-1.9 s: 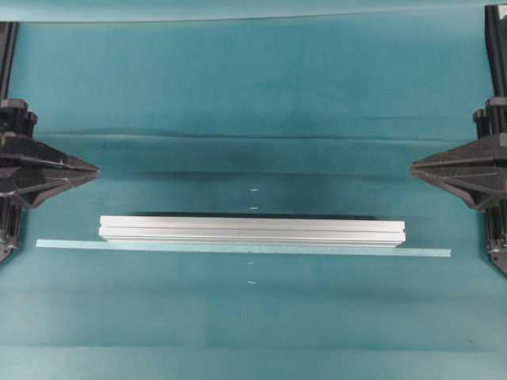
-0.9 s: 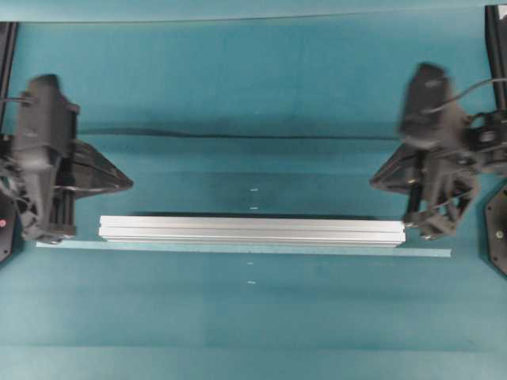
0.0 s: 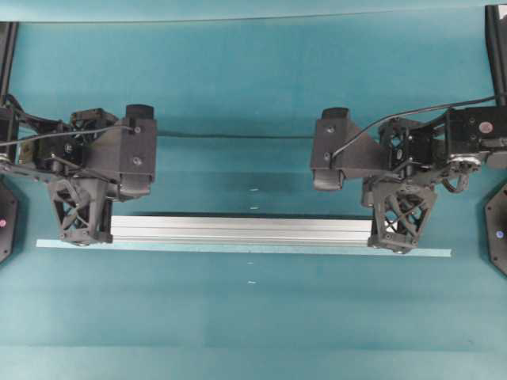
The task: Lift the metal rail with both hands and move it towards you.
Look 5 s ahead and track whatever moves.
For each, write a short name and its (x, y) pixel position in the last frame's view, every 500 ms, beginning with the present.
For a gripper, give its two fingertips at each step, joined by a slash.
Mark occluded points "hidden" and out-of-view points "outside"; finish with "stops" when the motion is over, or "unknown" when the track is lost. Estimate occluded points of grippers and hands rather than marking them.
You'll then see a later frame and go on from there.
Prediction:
silver metal rail: (252, 230) (252, 230) (252, 230) (252, 230) (252, 230) (252, 230) (252, 230) (252, 230) (253, 226) (255, 205) (256, 186)
robot's left gripper: (155, 197)/(155, 197) (158, 188)/(156, 210) (157, 180)/(153, 238) (164, 192)/(165, 246) (171, 204)/(172, 254) (172, 207)/(172, 256) (174, 212)/(173, 254) (174, 225)/(174, 243) (174, 221)/(173, 239) (158, 194)/(158, 216) (149, 170)/(149, 194)
robot's right gripper: (358, 211)/(358, 208) (358, 243)/(358, 189) (356, 248)/(355, 195) (353, 257)/(352, 207) (348, 263)/(348, 216) (346, 264)/(346, 218) (345, 258)/(346, 223) (344, 250)/(344, 231) (344, 246)/(345, 227) (359, 228)/(359, 205) (378, 213)/(380, 186)

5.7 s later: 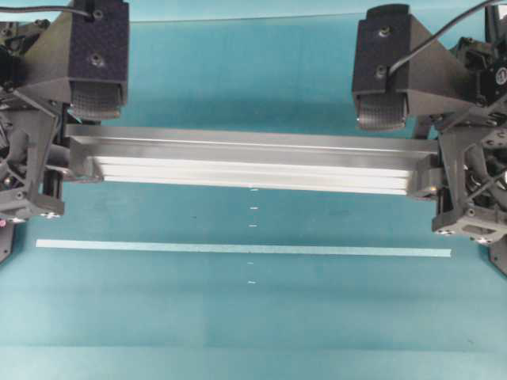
silver metal rail: (257, 160) (257, 160) (260, 167) (265, 196) (263, 209) (257, 222) (254, 227) (253, 230) stops
robot's left gripper: (135, 144)/(135, 172) (135, 144)/(135, 172) (138, 148)/(138, 176) (157, 179)/(157, 202) (169, 198)/(170, 218) (171, 211)/(172, 230) (172, 216)/(173, 234) (174, 220)/(175, 238) (175, 222)/(176, 239) stops
robot's right gripper: (389, 200)/(391, 170) (390, 199)/(392, 170) (391, 203)/(393, 174) (372, 225)/(375, 200) (359, 236)/(361, 214) (347, 243)/(349, 223) (341, 250)/(343, 231) (340, 252)/(341, 233) (339, 252)/(340, 233) (339, 249)/(340, 230) (338, 248)/(339, 229)

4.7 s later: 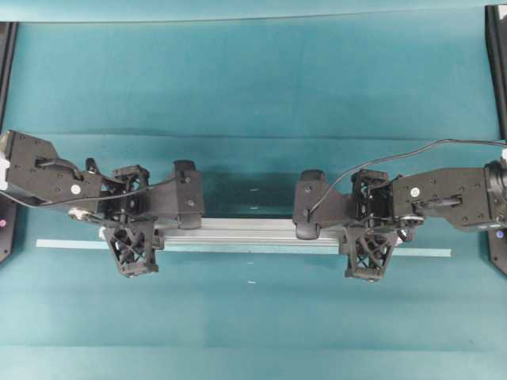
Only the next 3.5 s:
robot's left gripper: (177, 224)/(179, 241) (177, 225)/(179, 242) (180, 225)/(181, 243) (181, 226)/(182, 243) (181, 221)/(182, 248) (178, 206)/(181, 255) (166, 201)/(164, 253) (166, 183)/(162, 241)
robot's right gripper: (338, 248)/(339, 229) (338, 248)/(339, 229) (338, 248)/(339, 230) (337, 251)/(339, 229) (334, 261)/(339, 226) (329, 267)/(336, 223) (318, 260)/(325, 213) (318, 219)/(327, 167)

